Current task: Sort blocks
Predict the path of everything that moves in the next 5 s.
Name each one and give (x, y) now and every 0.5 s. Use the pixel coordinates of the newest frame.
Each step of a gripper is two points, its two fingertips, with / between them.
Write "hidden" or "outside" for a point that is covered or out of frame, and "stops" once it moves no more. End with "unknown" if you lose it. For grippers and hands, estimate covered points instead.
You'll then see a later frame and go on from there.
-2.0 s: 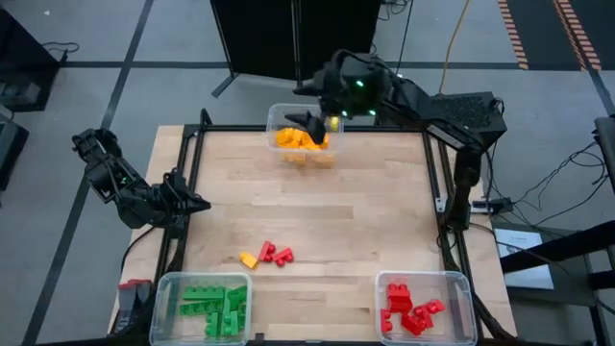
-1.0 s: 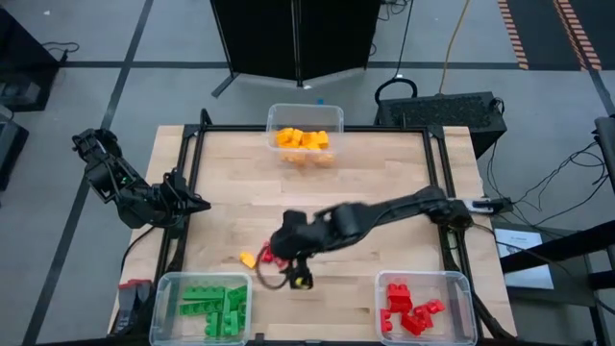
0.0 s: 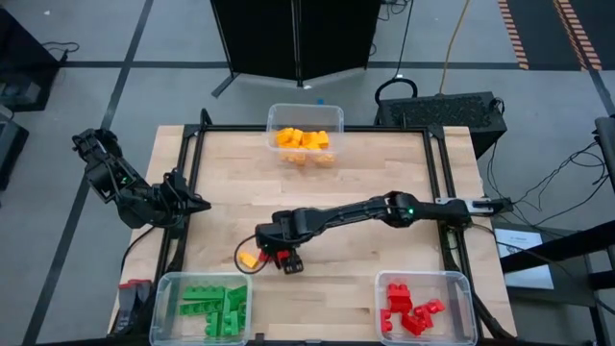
long red block: (283, 257) (283, 257) (282, 258) (282, 258) (285, 258) (283, 247) (283, 221) (301, 196) (342, 190) (380, 191) (393, 217)
robot's right gripper: (284, 260)/(280, 239) (289, 262)/(286, 243) (290, 258)/(288, 248) (291, 259)/(289, 248) (295, 257)/(294, 246) (294, 250)/(292, 238) (290, 224)/(290, 210) (303, 202)/(305, 187) (342, 197)/(346, 182) (377, 199)/(383, 183) (390, 224)/(397, 211)

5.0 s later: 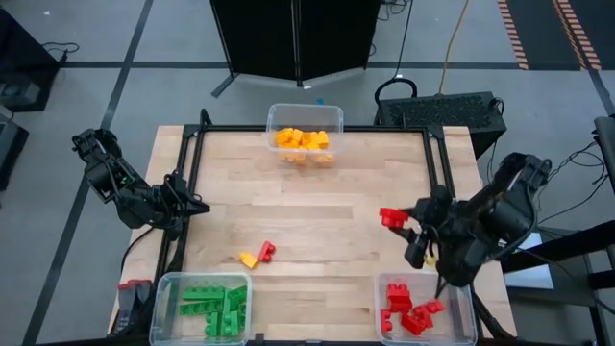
long red block: (393, 217) (410, 252) (424, 282) (432, 296) (434, 298) (425, 304) (414, 310) (405, 316) (399, 318) stops
robot's right gripper: (390, 224)/(397, 211) (407, 260)/(413, 249) (425, 296)/(432, 286) (435, 308)/(444, 299) (437, 308)/(447, 300) (434, 308)/(445, 298) (420, 306)/(432, 296) (416, 305)/(426, 294) (412, 308)/(426, 294) (409, 311)/(423, 296) (378, 288)/(389, 271)

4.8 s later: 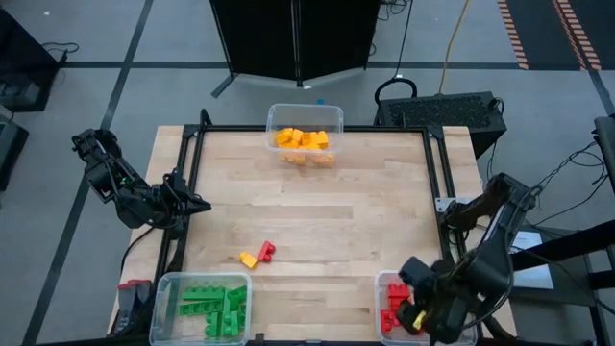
robot's right gripper: (402, 310)/(415, 295) (351, 242)/(362, 224) (296, 225)/(304, 203) (274, 240)/(273, 219) (268, 245)/(260, 226) (269, 251)/(259, 236) (266, 256)/(254, 242) (271, 257)/(259, 245) (273, 257)/(264, 248) (272, 254)/(267, 246) (270, 246)/(266, 237)

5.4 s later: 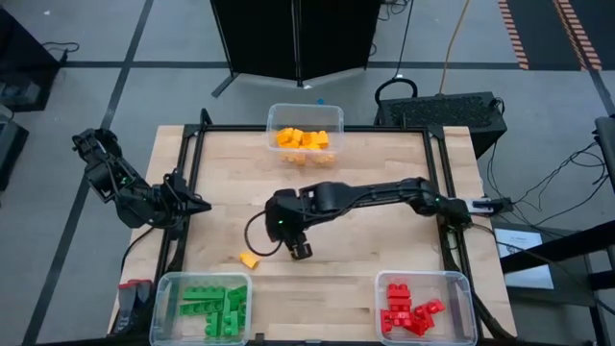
small red block: hidden hidden (353, 192) (388, 210) (401, 251) (403, 270) (406, 290) (408, 307) stops
robot's right gripper: (280, 239)/(278, 228) (315, 224)/(314, 212) (354, 201)/(356, 188) (388, 216)/(392, 204) (399, 259)/(403, 248) (415, 290)/(420, 280) (415, 310)/(424, 304) (406, 310)/(416, 306) (411, 312)/(423, 308) stops

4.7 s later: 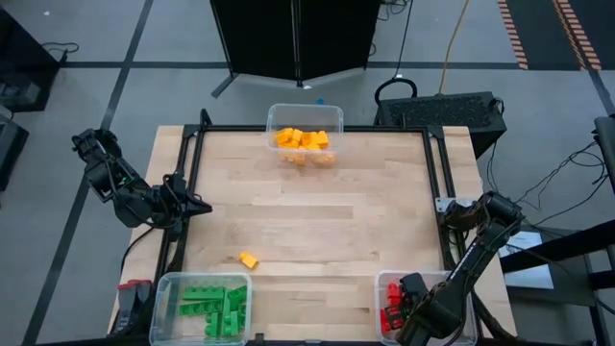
yellow block: (249, 259) (249, 259) (249, 259) (249, 259) (249, 259) (249, 259) (249, 260) (249, 261) (250, 261) (266, 274) (275, 279)
robot's left gripper: (212, 209)/(212, 209) (212, 209)/(212, 209) (212, 209)/(212, 209) (214, 211)/(214, 212) (223, 230)/(223, 230) (239, 240)/(239, 240) (234, 246)/(234, 246) (240, 251)/(240, 251) (240, 252)/(240, 252) (246, 261)/(246, 261) (286, 266)/(286, 266)
robot's right gripper: (411, 311)/(422, 308) (409, 313)/(421, 309) (404, 313)/(421, 305) (387, 288)/(402, 278) (377, 277)/(391, 265) (377, 278)/(391, 265) (379, 280)/(391, 265) (380, 282)/(392, 266) (380, 282)/(392, 267) (384, 287)/(396, 271) (386, 289)/(397, 272)

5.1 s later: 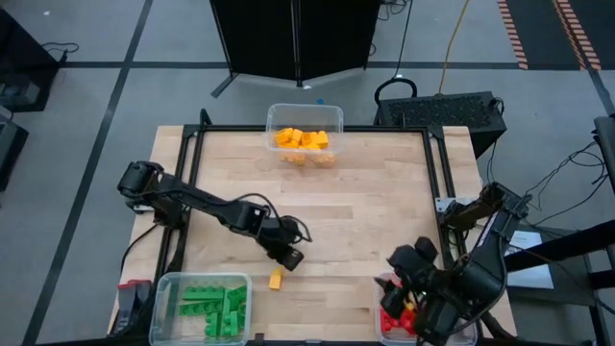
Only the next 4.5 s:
robot's left gripper: (292, 264)/(292, 264) (270, 213)/(270, 213) (217, 178)/(217, 178) (221, 185)/(221, 185) stops
robot's right gripper: (378, 279)/(389, 262) (317, 259)/(325, 238) (273, 261)/(275, 240) (276, 281)/(272, 257) (271, 289)/(266, 266) (272, 293)/(269, 271) (275, 290)/(274, 270) (273, 288)/(272, 272) (273, 284)/(273, 276) (276, 262)/(276, 254)

